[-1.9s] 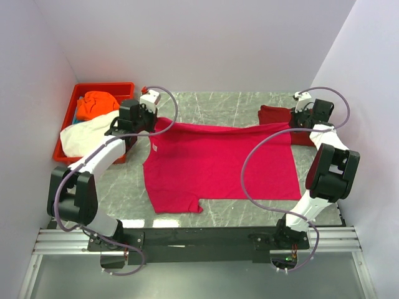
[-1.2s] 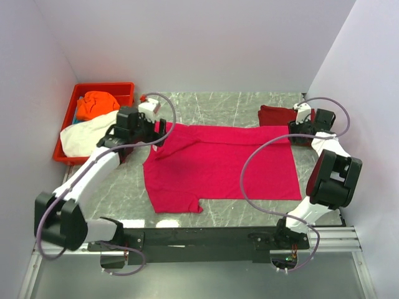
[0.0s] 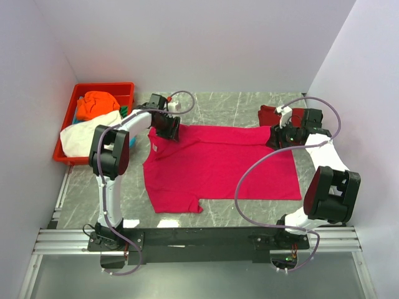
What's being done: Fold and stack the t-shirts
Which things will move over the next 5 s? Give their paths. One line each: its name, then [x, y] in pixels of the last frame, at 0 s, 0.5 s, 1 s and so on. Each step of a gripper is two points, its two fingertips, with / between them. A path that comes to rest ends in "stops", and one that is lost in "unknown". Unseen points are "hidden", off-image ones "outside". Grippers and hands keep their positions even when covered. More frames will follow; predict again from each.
bright pink t-shirt: [217, 165] [217, 165] [217, 165] [217, 165] [217, 165] [217, 165] [217, 165] [218, 163] [220, 156] [219, 152] [218, 151]
robot's left gripper: [171, 140]/[179, 141] [177, 143]/[177, 143] [187, 153]/[191, 155] [160, 119]/[169, 120] [162, 124]/[169, 124] [162, 123]/[169, 123] [162, 123]/[168, 123] [157, 126]/[160, 126] [155, 124]/[158, 123] [153, 121]/[159, 119] [126, 82]/[147, 84]
robot's right gripper: [266, 144]/[273, 140] [266, 145]/[272, 141] [266, 144]/[273, 140] [275, 131]/[283, 129] [288, 121]/[296, 121] [283, 128]/[290, 129] [284, 129]/[284, 129] [285, 119]/[285, 119] [286, 109]/[286, 109] [278, 97]/[285, 97] [245, 128]/[249, 121]

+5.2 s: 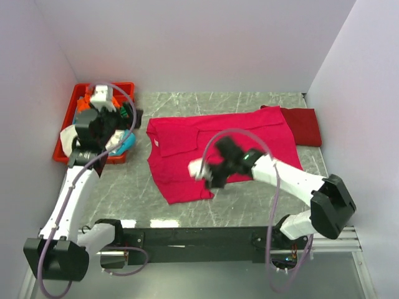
bright pink t-shirt: [218, 151] [218, 151] [219, 149] [223, 144] [223, 144] [223, 144] [223, 144] [223, 144] [223, 144] [222, 146] [221, 148]
robot's left gripper: [120, 109]/[141, 109] [109, 136]/[132, 136] [108, 137]/[131, 136] [120, 135]/[141, 138] [177, 157]/[186, 164] [180, 160]/[185, 167] [179, 163]/[181, 166] [180, 165]/[180, 165] [179, 165]/[179, 165] [182, 181]/[182, 181] [185, 193]/[185, 193]
robot's right gripper: [206, 188]/[203, 178] [195, 200]/[192, 193] [193, 190]/[193, 190] [202, 138]/[207, 130] [229, 155]/[231, 146] [236, 155]/[238, 147] [237, 155]/[239, 147] [238, 155]/[240, 147] [256, 161]/[259, 153] [290, 175]/[293, 167] [303, 178]/[305, 170]

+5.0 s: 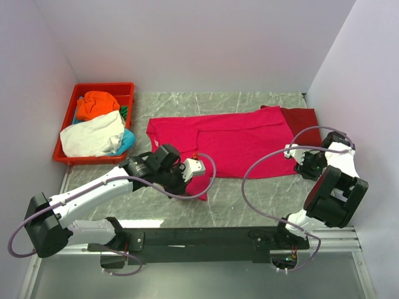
bright pink t-shirt: [221, 148] [220, 149] [220, 150] [219, 150] [219, 149] [220, 146] [221, 141] [221, 138] stops
robot's left gripper: [185, 193]/[185, 193] [185, 198]/[185, 198] [185, 199]/[185, 199] [185, 199]/[185, 199] [185, 193]/[185, 193] [183, 171]/[183, 171] [183, 144]/[183, 144] [178, 125]/[178, 125] [175, 120]/[175, 120] [170, 119]/[170, 119] [169, 120]/[169, 120]
robot's right gripper: [304, 178]/[306, 170] [304, 179]/[305, 170] [304, 179]/[304, 171] [300, 174]/[300, 172] [299, 169]/[299, 169] [300, 159]/[300, 159] [299, 146]/[299, 146] [293, 137]/[293, 137] [288, 132]/[288, 132] stops

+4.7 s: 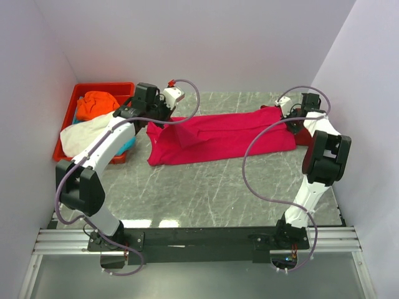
robot's left gripper: [170, 119]/[170, 119] [170, 119]/[170, 119] [170, 115]/[170, 115] [145, 98]/[165, 103] [133, 148]/[152, 149] [122, 148]/[143, 148] [122, 147]/[143, 148] [122, 148]/[143, 148] [122, 147]/[143, 148] [137, 152]/[154, 150] [155, 173]/[165, 163]
robot's right gripper: [288, 130]/[288, 130] [287, 128]/[289, 126] [286, 126]/[293, 122] [261, 145]/[266, 137] [200, 145]/[202, 136] [182, 145]/[185, 137] [182, 146]/[184, 139] [183, 141]/[183, 141] [197, 123]/[201, 119] [215, 136]/[220, 126] [232, 166]/[234, 153]

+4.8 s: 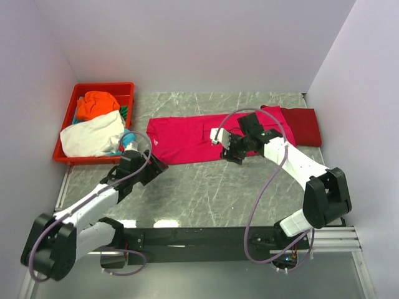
robot's left gripper: [156, 174]/[166, 166] [153, 165]/[161, 156] [152, 154]/[152, 154] [153, 147]/[153, 147] [154, 145]/[154, 145] [155, 145]/[155, 145] stops
robot's right gripper: [227, 160]/[229, 148] [244, 165]/[247, 154] [266, 161]/[268, 149] [269, 155]/[271, 147] [268, 151]/[271, 144] [277, 116]/[288, 113] [274, 117]/[284, 118] [276, 117]/[286, 118] [278, 119]/[283, 120] [281, 121]/[281, 121] [284, 115]/[285, 115]

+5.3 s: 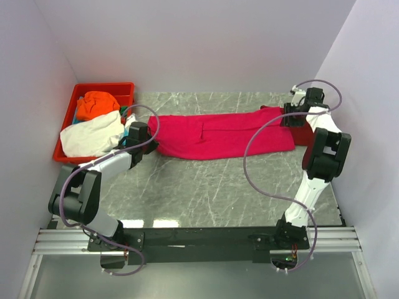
bright pink t-shirt: [221, 135] [221, 135] [221, 135] [221, 135] [221, 135] [220, 137] [218, 147] [217, 155] [215, 154] [208, 149] [204, 147]
robot's left gripper: [157, 142]/[157, 142] [158, 142]/[158, 142] [159, 142]/[159, 142] [159, 142]/[159, 142] [159, 141]/[159, 141] [157, 140]/[157, 140] [153, 140]/[153, 140] [150, 135]/[150, 135] [148, 125]/[148, 125] [146, 108]/[146, 108] [135, 99]/[145, 94]
robot's right gripper: [281, 125]/[286, 125] [279, 155]/[283, 150] [276, 152]/[280, 147] [277, 150]/[277, 150] [279, 145]/[279, 145] [279, 151]/[279, 151] [275, 175]/[275, 175] [258, 199]/[259, 194] [231, 142]/[235, 136] [220, 129]/[226, 126] [224, 127]/[231, 124]

